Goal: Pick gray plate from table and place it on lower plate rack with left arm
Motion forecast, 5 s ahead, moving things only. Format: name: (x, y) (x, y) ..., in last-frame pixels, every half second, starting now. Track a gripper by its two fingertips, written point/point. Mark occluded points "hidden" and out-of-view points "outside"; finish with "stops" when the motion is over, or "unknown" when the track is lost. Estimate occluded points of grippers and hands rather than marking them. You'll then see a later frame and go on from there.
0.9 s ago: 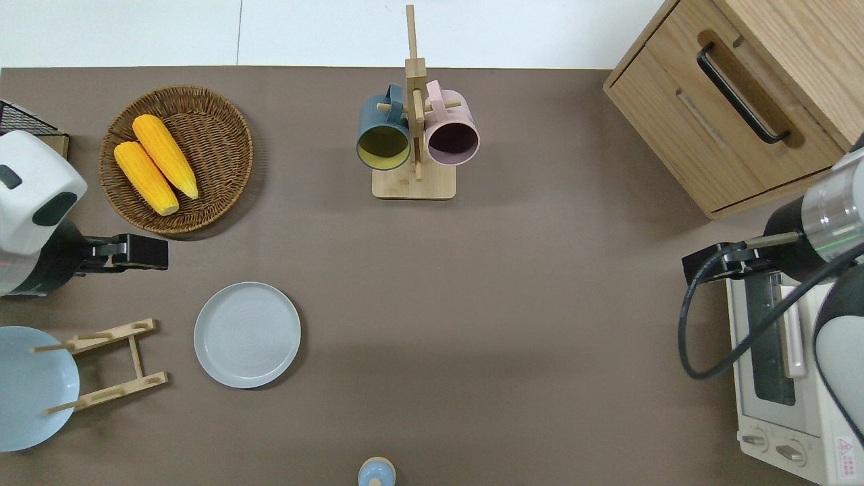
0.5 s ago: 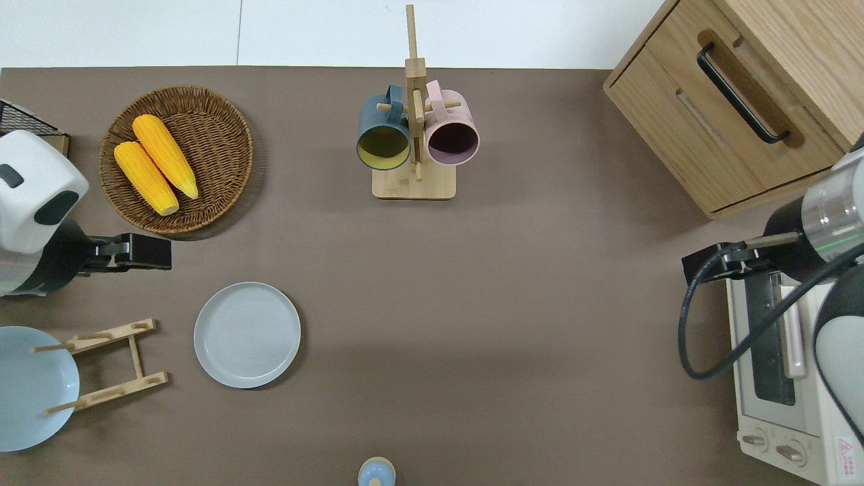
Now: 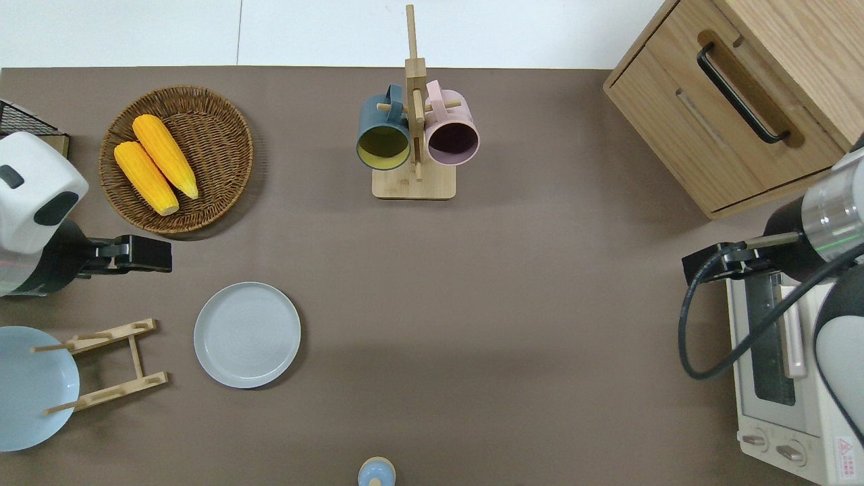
gray plate: (247, 335) (247, 335) (247, 335) (247, 335) (247, 335) (247, 335) (247, 335) (247, 333) (247, 331) (222, 315) (198, 302)
robot's left gripper: (168, 264)/(92, 271) (173, 278)/(99, 284) (157, 301)/(88, 309) (177, 316)/(117, 324) (207, 329)/(155, 339) (222, 336)/(176, 347) (210, 341)/(189, 346) (201, 343)/(199, 344) (201, 343)/(199, 343) (176, 327)/(175, 327) (129, 314)/(128, 315)

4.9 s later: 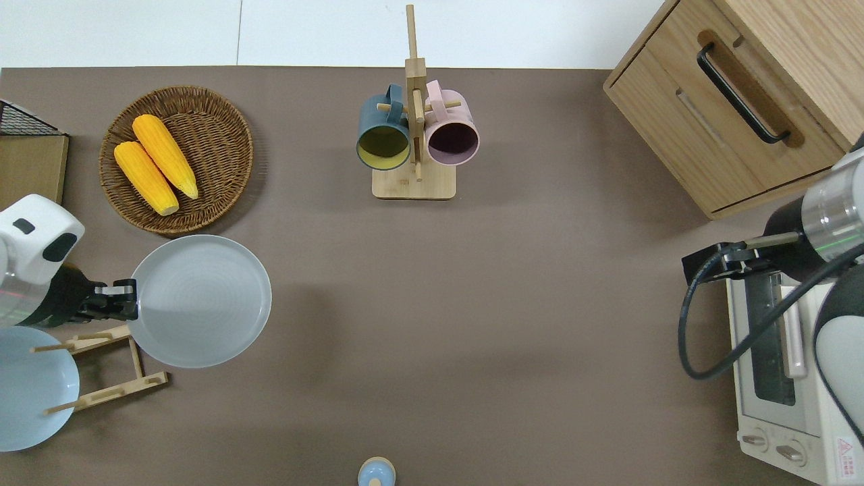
gray plate: (200, 301) (179, 307) (112, 333) (51, 356) (32, 370) (53, 370) (74, 364) (86, 362) (96, 366) stops
robot's left gripper: (135, 313)/(133, 314) (112, 320)/(110, 320) (31, 345)/(28, 345) outside outside outside (9, 382)/(7, 383) (25, 378)/(23, 379) (54, 367)/outside (92, 353)/(13, 375) (157, 318)/(81, 335)

